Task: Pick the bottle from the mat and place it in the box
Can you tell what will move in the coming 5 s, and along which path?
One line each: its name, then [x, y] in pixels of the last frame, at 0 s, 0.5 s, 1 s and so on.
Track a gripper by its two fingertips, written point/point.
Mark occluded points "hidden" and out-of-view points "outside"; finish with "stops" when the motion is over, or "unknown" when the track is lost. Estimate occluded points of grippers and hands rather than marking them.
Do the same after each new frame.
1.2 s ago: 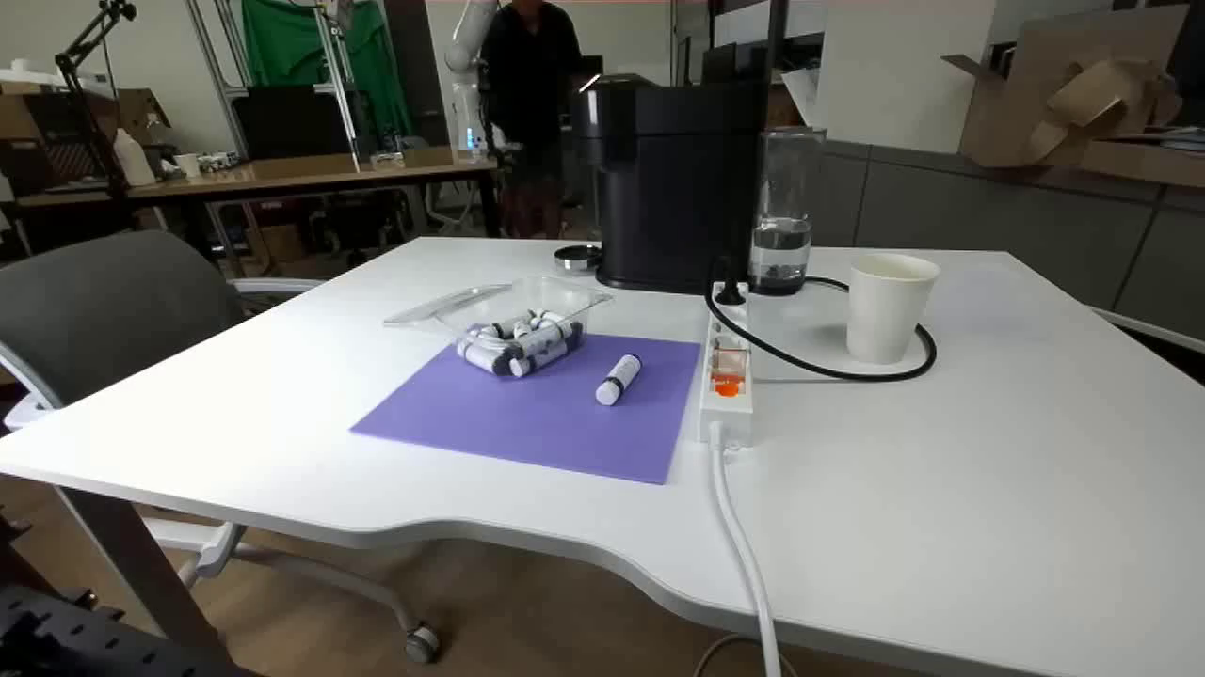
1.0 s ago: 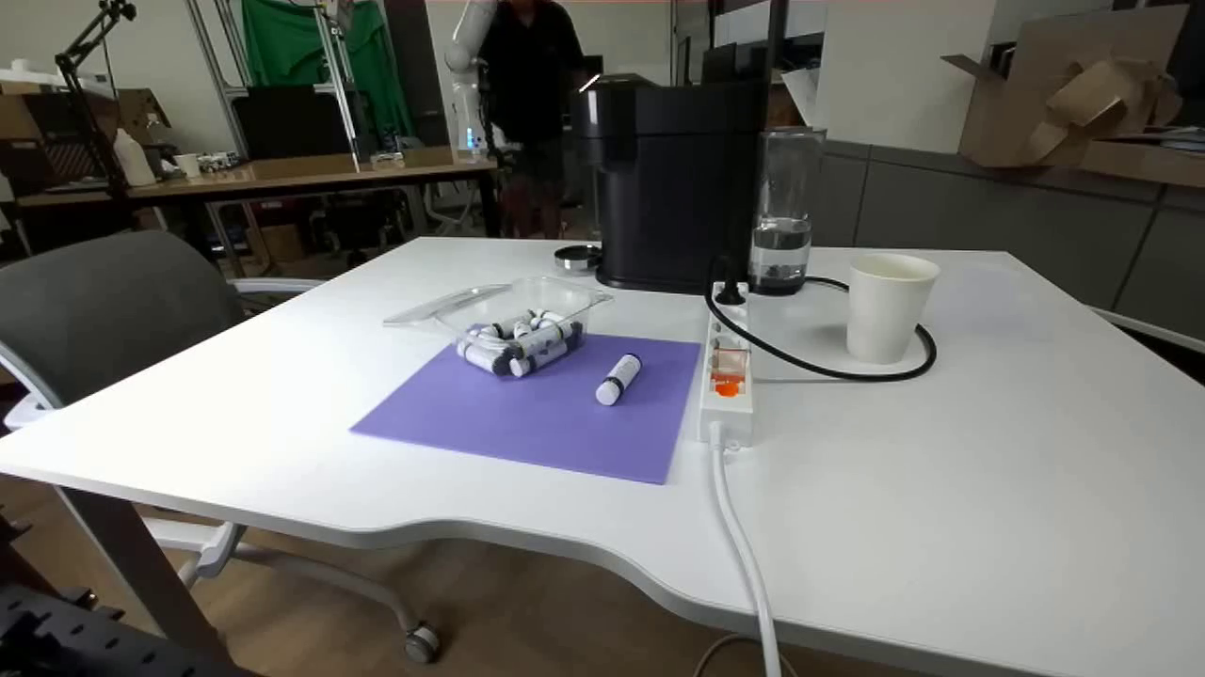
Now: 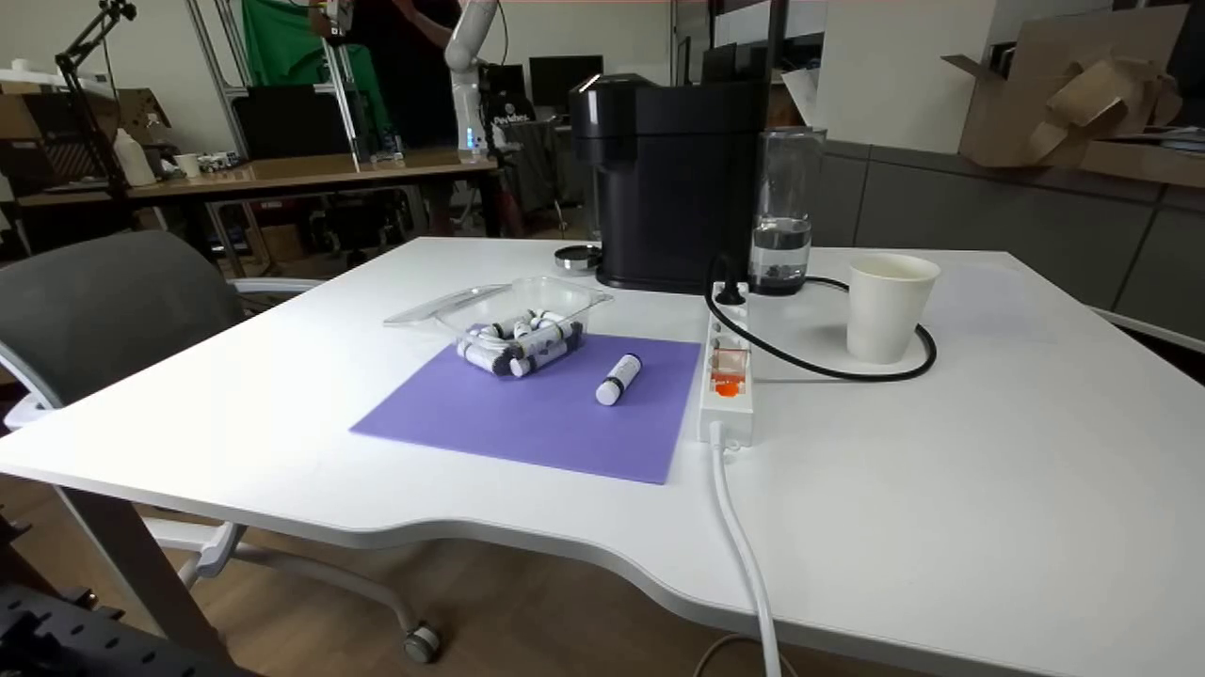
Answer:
small white bottle with black bands: [618, 380] [618, 380] [618, 380] [618, 380] [618, 380] [618, 380] [618, 380] [618, 380] [625, 376] [605, 307] [566, 279]
gripper: outside outside/[530, 8] [688, 103]/[590, 124] [685, 140]/[590, 157] [672, 235]/[581, 245] [651, 339]/[566, 340] [651, 363]/[573, 361] [650, 385]/[596, 382] [641, 382]/[619, 381] [628, 302]/[608, 303] [577, 276]/[557, 277]

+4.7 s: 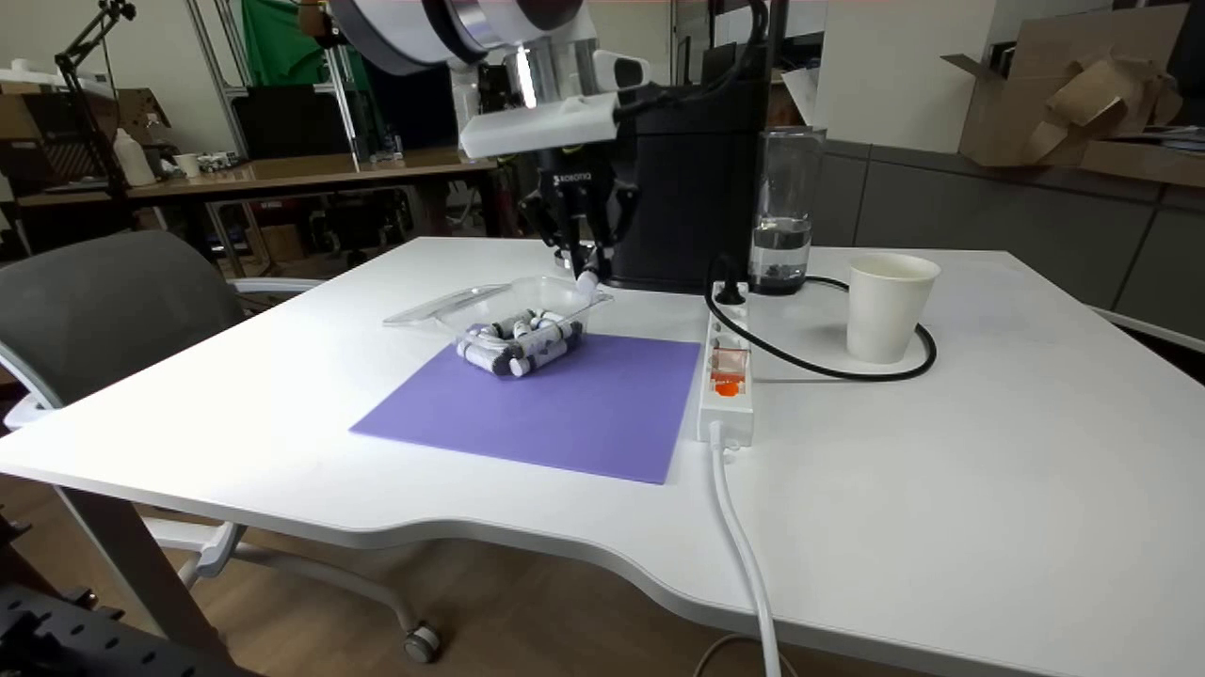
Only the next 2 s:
small white bottle with black bands: [589, 275] [547, 284] [531, 320] stops
gripper: [605, 277]/[584, 278] [560, 289]/[540, 289] [547, 322]/[526, 322] [550, 320]/[508, 321] [565, 286]/[494, 291]

